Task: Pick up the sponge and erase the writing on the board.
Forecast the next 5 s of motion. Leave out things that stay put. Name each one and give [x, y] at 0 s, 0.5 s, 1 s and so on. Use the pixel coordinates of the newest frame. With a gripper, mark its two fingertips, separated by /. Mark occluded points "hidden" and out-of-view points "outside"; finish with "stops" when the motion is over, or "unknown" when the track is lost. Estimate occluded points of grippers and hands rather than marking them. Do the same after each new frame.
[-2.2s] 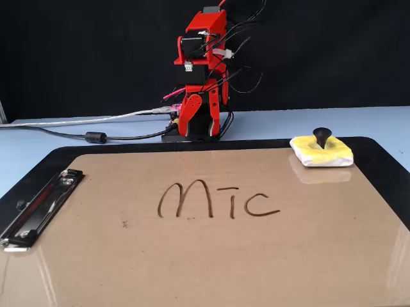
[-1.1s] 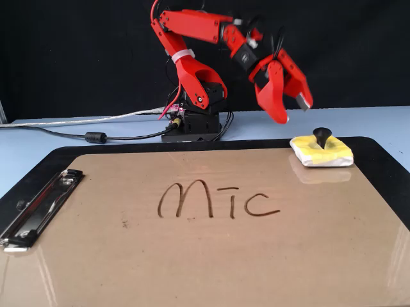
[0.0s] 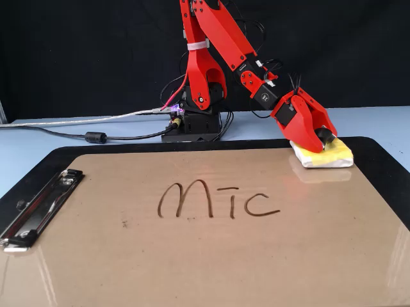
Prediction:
yellow sponge with black knob: [322, 151] [322, 152] [204, 121] [175, 166] [155, 198] [172, 179] [188, 161] [188, 189] [182, 166] [167, 182] [185, 173]
red robot gripper: [322, 152]/[334, 139] [323, 152]/[332, 140] [193, 116]/[213, 116] [162, 161]/[182, 163] [140, 194]/[162, 197] [158, 177]/[179, 179] [176, 160]/[195, 161] [174, 187]/[196, 188] [169, 164]/[188, 166] [152, 179]/[172, 182] [171, 171]/[190, 172]

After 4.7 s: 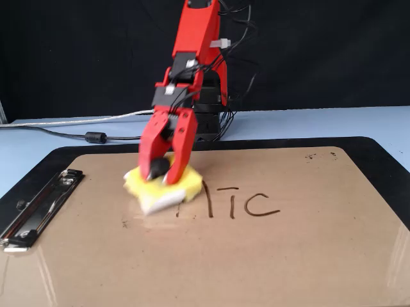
yellow sponge with black knob: [163, 184] [199, 166] [203, 163] [206, 169] [205, 179] [199, 185] [194, 190] [238, 188] [229, 169] [235, 172] [241, 174]
red robot gripper: [147, 180]/[167, 184] [187, 166]/[206, 165] [191, 162]/[209, 161] [193, 168]/[213, 168] [192, 178]/[212, 178] [185, 184]/[206, 184] [179, 189]/[200, 190] [230, 188]/[250, 185] [222, 171]/[239, 168] [229, 174]/[246, 171] [236, 177]/[253, 174]

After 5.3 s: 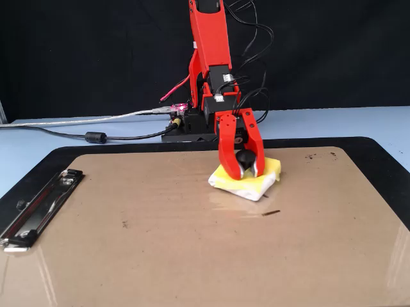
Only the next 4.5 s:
yellow sponge with black knob: [245, 176] [244, 179] [243, 181] [248, 179] [276, 153] [306, 141] [325, 149] [326, 153] stops
red robot gripper: [240, 179]/[257, 176] [241, 183]/[256, 180] [241, 187]/[256, 185] [248, 185]/[262, 182] [280, 159]/[294, 153] [314, 147]/[327, 139] [330, 137]/[345, 127] [299, 117]/[323, 107] [243, 125]/[267, 120] [188, 132]/[212, 132]

